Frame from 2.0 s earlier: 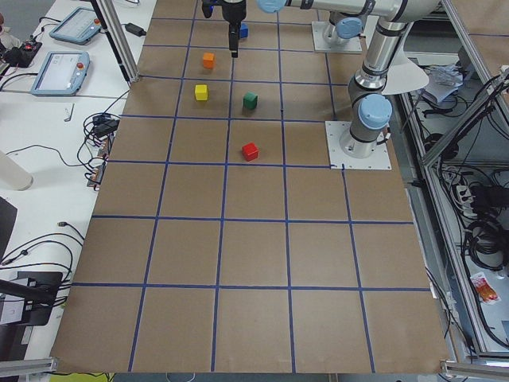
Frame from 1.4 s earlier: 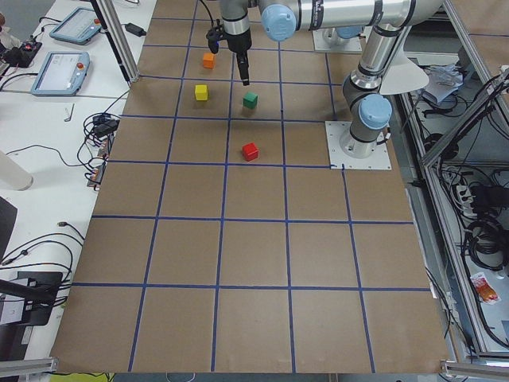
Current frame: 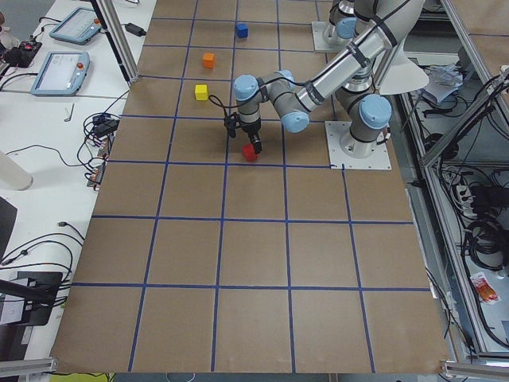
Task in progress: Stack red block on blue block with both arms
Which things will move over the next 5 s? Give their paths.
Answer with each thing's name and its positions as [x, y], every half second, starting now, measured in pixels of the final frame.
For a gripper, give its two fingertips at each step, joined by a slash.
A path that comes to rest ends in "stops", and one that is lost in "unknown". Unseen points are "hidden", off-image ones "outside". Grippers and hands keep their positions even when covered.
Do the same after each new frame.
red block: [250, 151] [241, 135] [233, 119] [225, 102] [223, 85] [222, 72] [225, 76] stops
robot's left gripper: [257, 153]/[251, 138] [253, 157]/[250, 145] [245, 149]/[244, 140] [227, 108]/[229, 100] [224, 80]/[226, 72] [225, 75]/[227, 68] [228, 79]/[229, 70] [222, 77]/[224, 63] [216, 80]/[219, 64] [223, 65]/[227, 50] [229, 61]/[233, 46]
robot's right gripper: outside outside outside outside outside outside outside outside outside [236, 6]/outside [230, 30]/[233, 20]

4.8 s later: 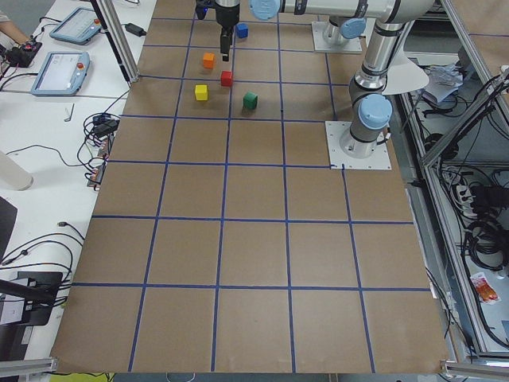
red block: [227, 79] [227, 79] [227, 79] [227, 79] [227, 79] [225, 59] hidden hidden hidden hidden hidden
robot's right gripper: [232, 16]/[235, 6] [229, 47]/[231, 36] [229, 69]/[230, 58] [229, 79]/[230, 69] [230, 80]/[231, 73] [229, 65]/[230, 59] [227, 25]/[228, 19] [231, 5]/outside [235, 7]/[233, 2] [239, 14]/[237, 8] [243, 17]/[241, 12]

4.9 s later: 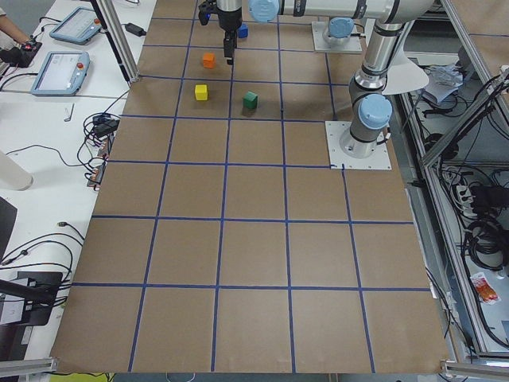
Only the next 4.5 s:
robot's right gripper: [242, 17]/[240, 11] [247, 21]/[244, 15] [247, 22]/[245, 16] [245, 22]/[243, 16] [246, 22]/[244, 17] [246, 19]/[242, 10] outside outside outside outside

